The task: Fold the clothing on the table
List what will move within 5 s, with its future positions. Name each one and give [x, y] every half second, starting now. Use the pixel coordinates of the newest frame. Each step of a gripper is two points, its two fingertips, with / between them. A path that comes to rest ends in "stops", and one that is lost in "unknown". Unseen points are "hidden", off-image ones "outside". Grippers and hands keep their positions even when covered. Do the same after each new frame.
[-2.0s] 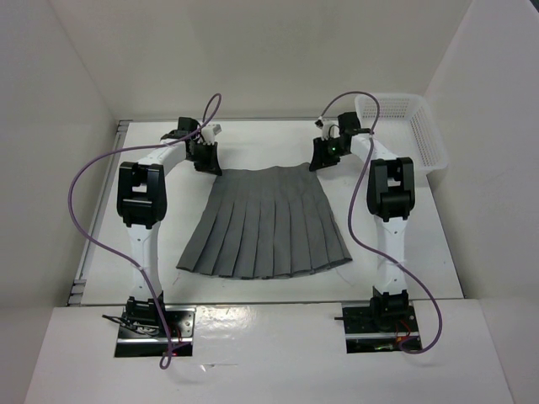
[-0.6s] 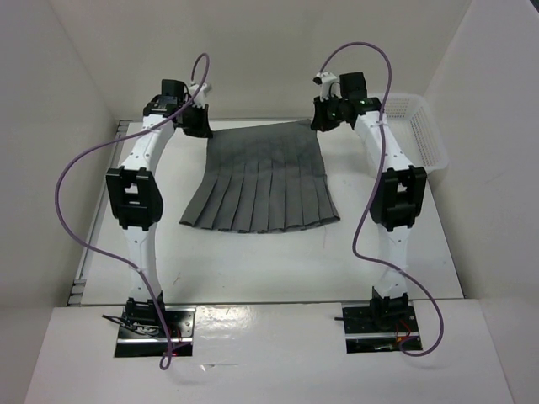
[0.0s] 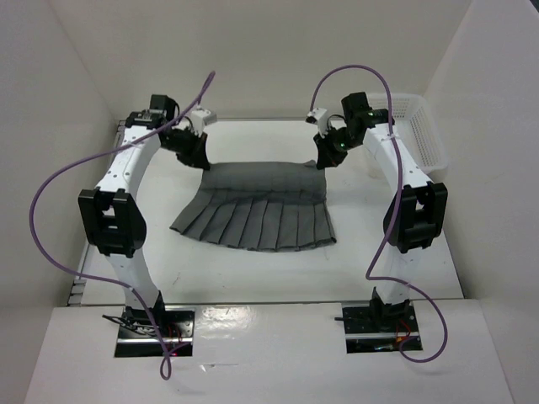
grey pleated skirt: [259, 207] [264, 226] [265, 231] [265, 231] [265, 231] [265, 230] [264, 229] [264, 229] [264, 229] [264, 228] [261, 224]
robot's left gripper: [208, 168]/[208, 168] [187, 204]/[190, 208] [174, 200]/[186, 203] [197, 209]/[209, 211] [206, 206]/[216, 206] [217, 202]/[219, 202] [218, 172]/[218, 172] [202, 203]/[213, 203] [152, 191]/[176, 190] [136, 200]/[162, 197] [133, 199]/[160, 197]
robot's right gripper: [320, 166]/[320, 166] [292, 235]/[293, 220] [292, 238]/[300, 218] [290, 232]/[304, 214] [300, 234]/[316, 217] [303, 232]/[319, 215] [304, 231]/[320, 214] [300, 234]/[317, 217] [285, 234]/[305, 222] [285, 227]/[307, 216] [275, 212]/[297, 201]

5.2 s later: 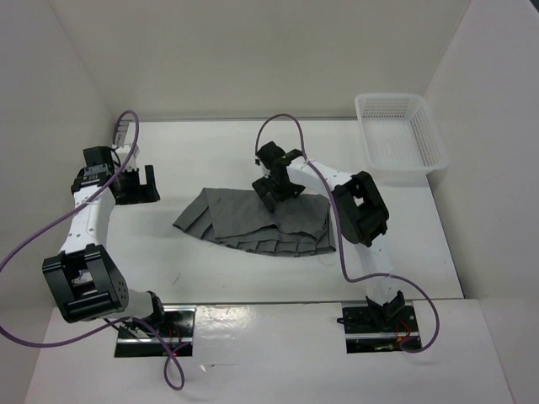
grey pleated skirt: [259, 221] [260, 208] [261, 194] [261, 194] [261, 194] [261, 194] [267, 197] [267, 203] [257, 207] [251, 210] [252, 210]
robot's left gripper: [132, 199]/[158, 197] [133, 199]/[159, 197] [139, 199]/[164, 197] [171, 175]/[191, 177] [192, 162]/[209, 167] [203, 176]/[215, 182] [212, 183]/[216, 185] [209, 208]/[209, 208] [186, 213]/[198, 214] [194, 213]/[203, 213] [197, 213]/[202, 212]
robot's right gripper: [273, 211]/[293, 197] [275, 198]/[288, 180] [261, 180]/[271, 161] [274, 188]/[286, 169] [294, 214]/[309, 196] [298, 209]/[315, 191] [298, 208]/[315, 191] [303, 200]/[322, 185] [296, 196]/[313, 185] [296, 200]/[313, 189] [299, 200]/[316, 189]

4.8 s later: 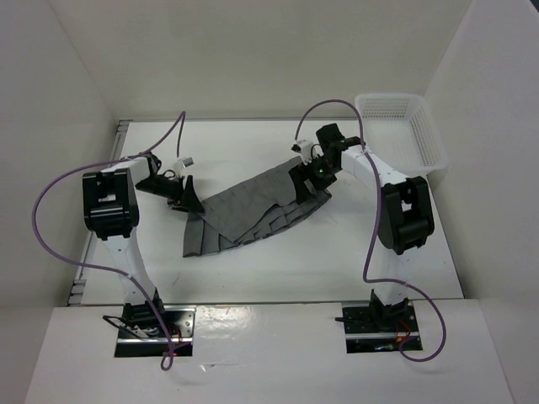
grey pleated skirt: [251, 210] [253, 210] [251, 210] [250, 210] [249, 210] [249, 211] [251, 208] [257, 200] [257, 200] [253, 207] [248, 211]
robot's left gripper: [197, 212]/[204, 211] [199, 214]/[199, 214] [195, 215]/[195, 215] [194, 215]/[194, 215] [194, 216]/[194, 216] [194, 216]/[194, 216] [196, 215]/[196, 215] [206, 203]/[206, 203] [218, 200]/[218, 200] stops
robot's right gripper: [298, 202]/[315, 191] [299, 200]/[316, 188] [305, 187]/[321, 179] [303, 194]/[317, 189] [306, 189]/[317, 187] [303, 190]/[309, 189] [304, 193]/[304, 193] [312, 164]/[313, 164] [268, 178]/[269, 177] [248, 196]/[249, 195] [233, 206]/[234, 205]

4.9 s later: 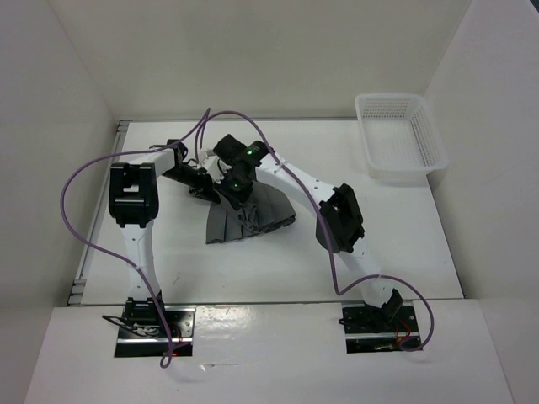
robot's left gripper: [220, 202]/[220, 202] [221, 202]/[221, 202] [221, 202]/[221, 202] [190, 201]/[201, 199] [196, 169]/[208, 173] [226, 188]/[231, 189] [223, 206]/[227, 204] [217, 194]/[222, 193] [143, 161]/[169, 170] [103, 204]/[134, 199] [104, 205]/[135, 199]
robot's right gripper: [236, 208]/[237, 207] [229, 205]/[230, 204] [208, 220]/[214, 207] [217, 215]/[223, 199] [291, 191]/[305, 179] [310, 195]/[327, 183] [310, 196]/[328, 183] [332, 190]/[352, 179] [370, 197]/[398, 192] [385, 195]/[417, 194] [394, 190]/[428, 191]

